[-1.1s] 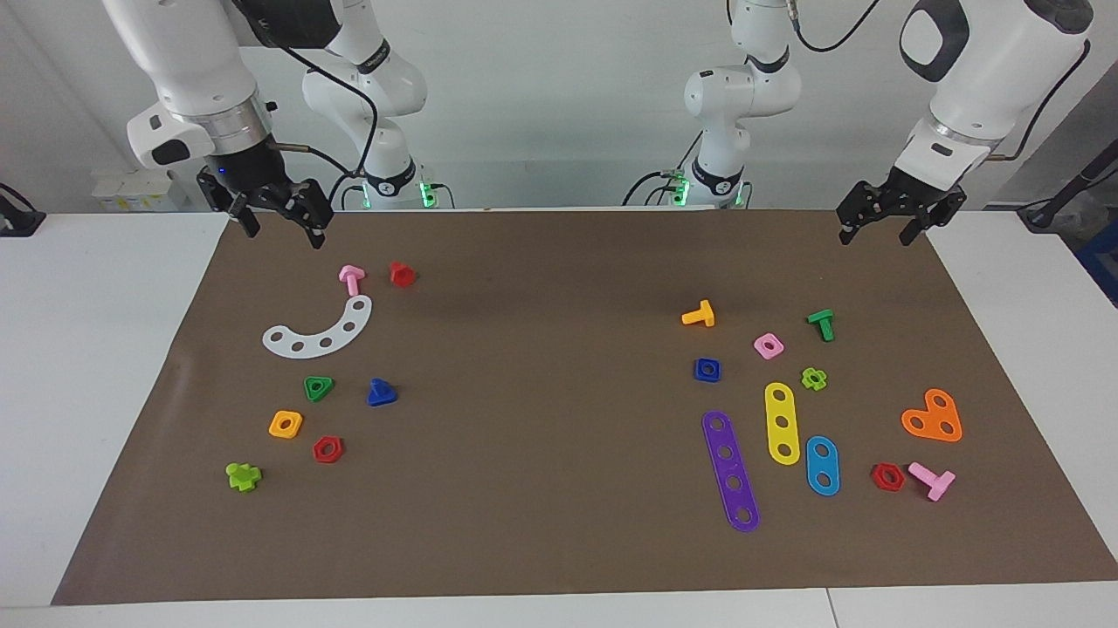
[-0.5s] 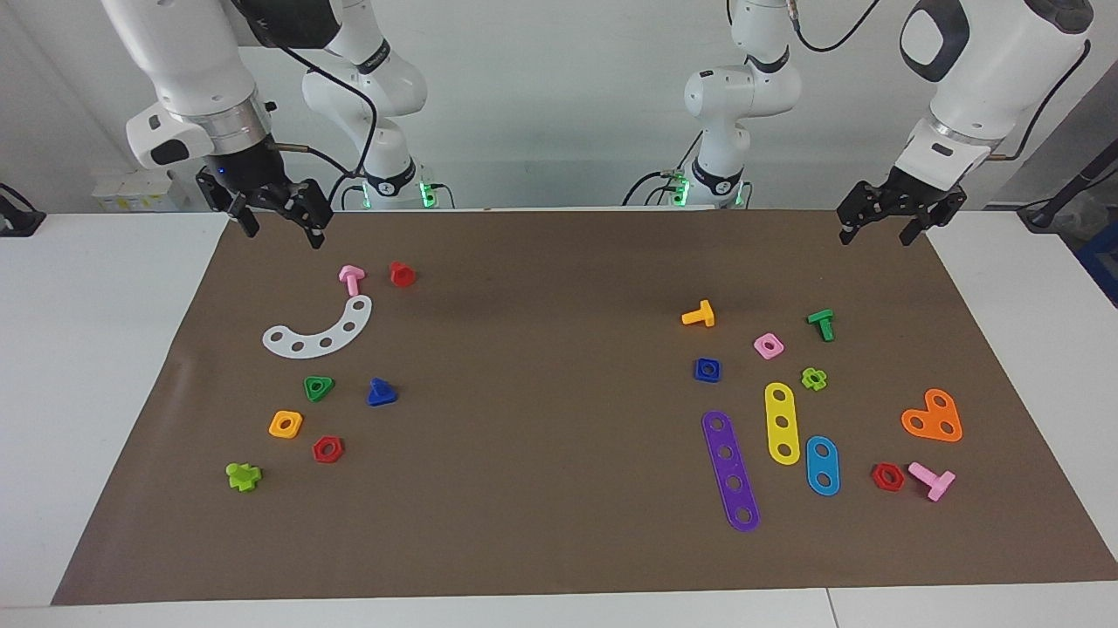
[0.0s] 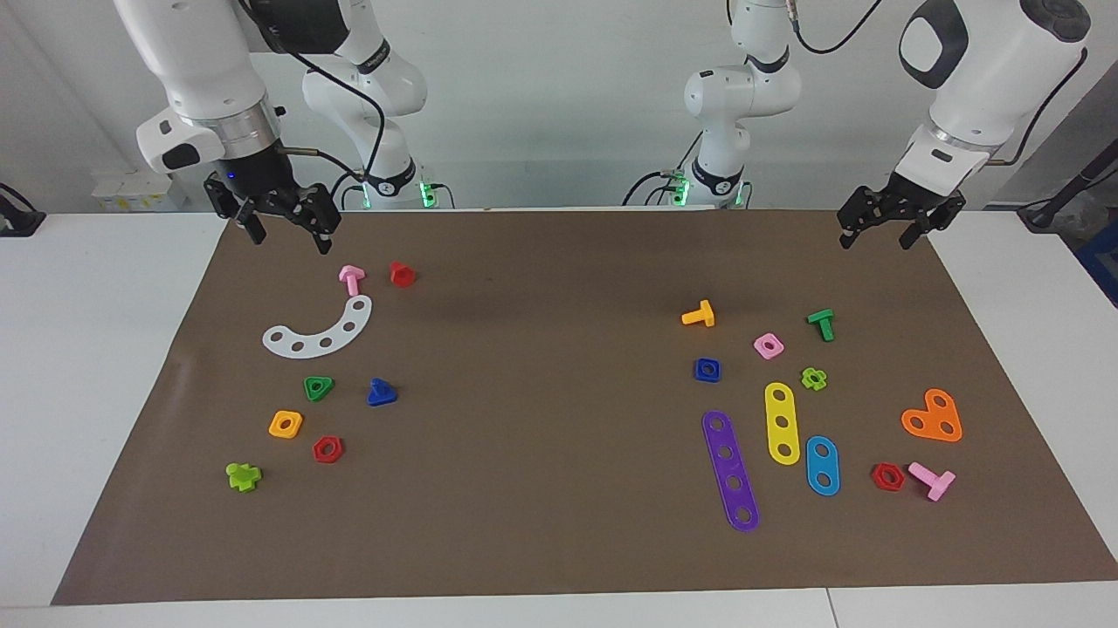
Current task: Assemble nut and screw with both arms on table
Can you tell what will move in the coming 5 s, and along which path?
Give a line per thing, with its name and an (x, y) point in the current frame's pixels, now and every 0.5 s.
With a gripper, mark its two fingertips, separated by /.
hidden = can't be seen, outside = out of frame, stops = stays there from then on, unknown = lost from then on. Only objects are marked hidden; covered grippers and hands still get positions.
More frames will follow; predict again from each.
blue triangle-head screw: (383, 392) (383, 392) (383, 392) (383, 392) (383, 392) (385, 392) (432, 381) (498, 359) (534, 343) (543, 338) (543, 338)
blue square nut: (707, 370) (707, 370) (707, 370) (707, 370) (707, 370) (709, 366) (705, 359) (691, 355) (656, 348) (617, 343) (582, 340)
robot's left gripper: (849, 243)/(905, 242) (815, 257)/(870, 260) (739, 328)/(783, 335) (695, 357)/(735, 366) (689, 367)/(724, 376) (696, 366)/(719, 372) (687, 356)/(712, 358) (672, 354)/(696, 353) (631, 347)/(655, 344) (621, 347)/(645, 344) (569, 342)/(593, 339)
robot's right gripper: (262, 238)/(323, 248) (282, 301)/(339, 309) (313, 361)/(365, 366) (335, 386)/(383, 389) (361, 392)/(394, 392) (373, 393)/(383, 393) (433, 379)/(443, 380) (510, 350)/(519, 351) (533, 337)/(543, 338) (520, 335)/(552, 337) (448, 335)/(495, 343)

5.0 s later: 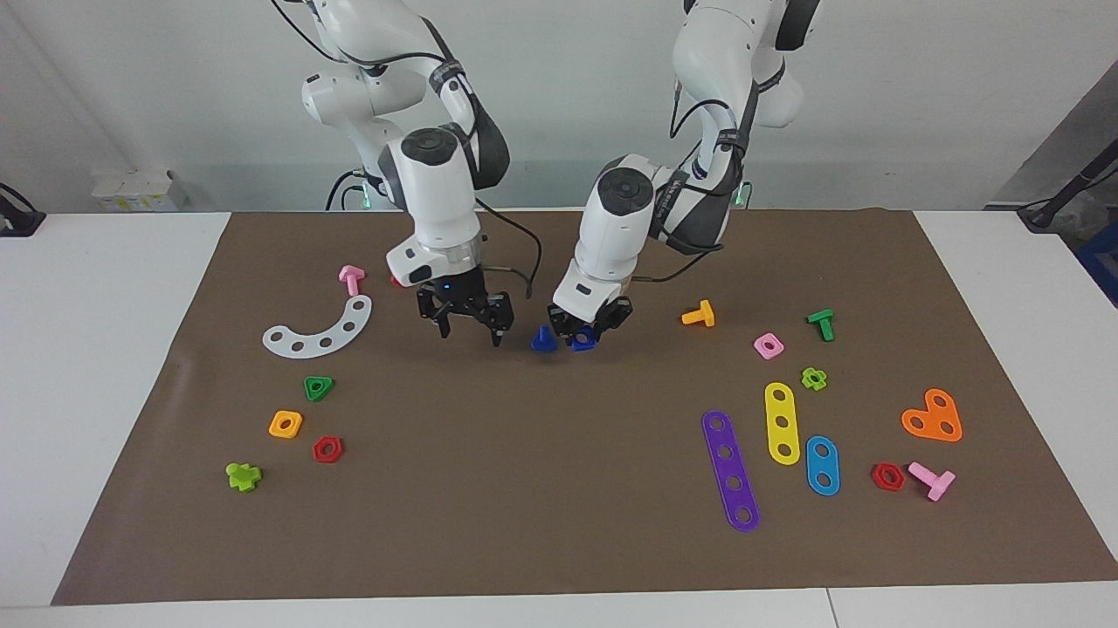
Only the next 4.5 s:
blue square nut: (582, 340) (553, 333) (547, 328) stops
robot's left gripper: (569, 342)/(593, 339) (538, 336)/(561, 333) (530, 331)/(553, 328) (536, 335)/(559, 332) (537, 332)/(560, 328) (531, 328)/(554, 324) (530, 333)/(559, 329) (569, 331)/(616, 319) (740, 279)/(792, 270) (849, 251)/(906, 245)
robot's right gripper: (448, 335)/(495, 343) (330, 298)/(383, 308) (277, 258)/(334, 266) (270, 246)/(328, 255) stops

